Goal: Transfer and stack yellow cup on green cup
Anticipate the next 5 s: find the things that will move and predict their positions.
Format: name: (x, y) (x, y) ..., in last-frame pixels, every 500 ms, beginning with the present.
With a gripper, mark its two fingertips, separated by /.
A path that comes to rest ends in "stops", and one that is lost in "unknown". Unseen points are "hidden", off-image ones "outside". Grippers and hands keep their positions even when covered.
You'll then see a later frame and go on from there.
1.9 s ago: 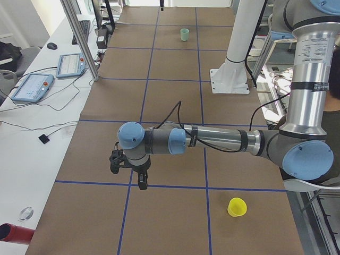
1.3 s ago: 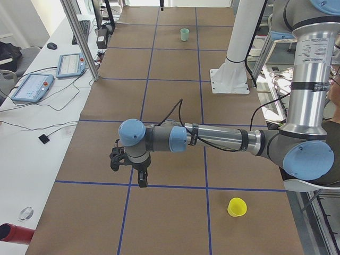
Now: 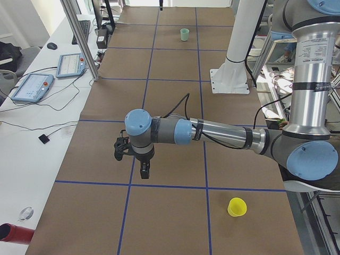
yellow cup: (237, 207) (237, 207) (237, 207) (237, 207) (237, 207) (237, 207) (237, 207) (237, 207) (237, 207) (236, 212) (234, 219)
robot's left gripper: (145, 177)/(147, 158) (152, 171)/(148, 154) (158, 169)/(148, 157) (179, 182)/(163, 178) (212, 186)/(194, 189) (227, 185)/(210, 191) (239, 193)/(224, 200) (244, 201)/(228, 209) (245, 204)/(229, 212) (244, 207)/(230, 214) (246, 216)/(233, 222)
robot's right gripper: (161, 12)/(162, 8) (161, 12)/(161, 8) (161, 13)/(161, 9) (161, 15)/(161, 12) (162, 19)/(161, 15) (163, 21)/(162, 17) stops

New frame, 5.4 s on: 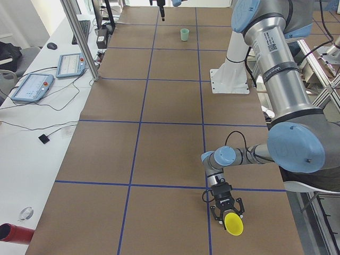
yellow cup: (233, 224) (195, 193) (158, 162) (122, 131) (132, 106) (142, 81) (152, 63) (161, 59) (168, 57) (170, 56) (171, 56)
robot's left gripper: (237, 227)/(222, 230) (191, 223)/(176, 220) (147, 187)/(137, 179) (123, 135)/(120, 126) (126, 94)/(127, 86) (134, 74)/(138, 68) (147, 67)/(153, 63) (156, 61)/(163, 57) (163, 60)/(171, 56) (166, 59)/(174, 56) (167, 58)/(174, 55)
robot's right gripper: (163, 22)/(162, 18) (163, 22)/(161, 18) (161, 21)/(160, 18) (160, 21)/(159, 17) (158, 21)/(157, 17) (153, 22)/(152, 19) (149, 31)/(149, 27) (151, 39)/(150, 36) (153, 43)/(152, 41) (157, 47)/(156, 44) (162, 49)/(161, 47)

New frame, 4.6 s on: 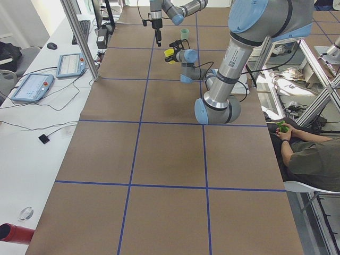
yellow cup: (171, 56) (171, 56) (171, 55) (171, 55) (171, 55) (171, 54) (171, 54) (170, 49) (168, 40) (166, 31) (175, 24)
robot's left gripper: (166, 59)/(174, 55) (167, 58)/(174, 55) (167, 57)/(174, 54) (167, 57)/(174, 54) (167, 57)/(174, 53) (167, 57)/(174, 54) (167, 56)/(175, 53) (166, 56)/(177, 51) (167, 56)/(177, 51) (157, 61)/(166, 56) (133, 82)/(140, 74)
robot's right gripper: (158, 47)/(156, 45) (162, 49)/(161, 47) (166, 51)/(164, 49) (168, 51)/(166, 50) (169, 52)/(168, 51) (170, 52)/(169, 52) (171, 52)/(170, 52) (172, 49)/(172, 49) (169, 41)/(169, 41) (166, 29)/(166, 29) (176, 22)/(176, 22)

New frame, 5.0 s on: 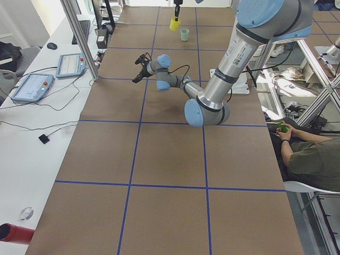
yellow cup: (175, 24) (180, 24) (185, 25) (185, 26) (186, 27) (186, 27) (185, 29) (184, 31) stops
robot's left gripper: (134, 81)/(141, 74) (119, 98)/(125, 90) (120, 106)/(123, 96) (120, 106)/(123, 96) (119, 105)/(123, 95) (119, 104)/(122, 94) (119, 103)/(122, 92) (116, 103)/(119, 92) (114, 126)/(122, 114) (127, 159)/(134, 142) (143, 167)/(150, 149)
robot's right gripper: (176, 22)/(176, 22) (183, 21)/(183, 20) (185, 23)/(185, 23) (185, 25)/(185, 24) (186, 25)/(186, 24) (186, 25)/(186, 24) (186, 26)/(187, 25) (181, 25)/(182, 21) (167, 19)/(168, 15) (161, 15)/(162, 12) (161, 12)/(162, 8)

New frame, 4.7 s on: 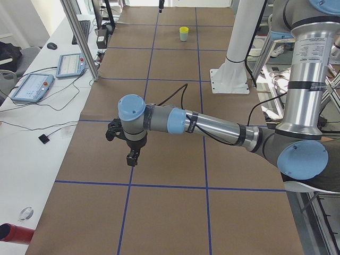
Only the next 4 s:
robot's left gripper: (135, 163)/(142, 146) (146, 169)/(153, 151) (147, 170)/(152, 152) (148, 172)/(153, 153) (146, 181)/(150, 162) (143, 178)/(148, 159) (143, 177)/(148, 159) (148, 181)/(152, 162) (148, 180)/(152, 162)
robot's right gripper: (160, 14)/(162, 10) (161, 11)/(163, 7) (163, 11)/(163, 7) (164, 12)/(165, 7) (165, 11)/(166, 7) (165, 11)/(166, 7) (168, 11)/(168, 6) stops

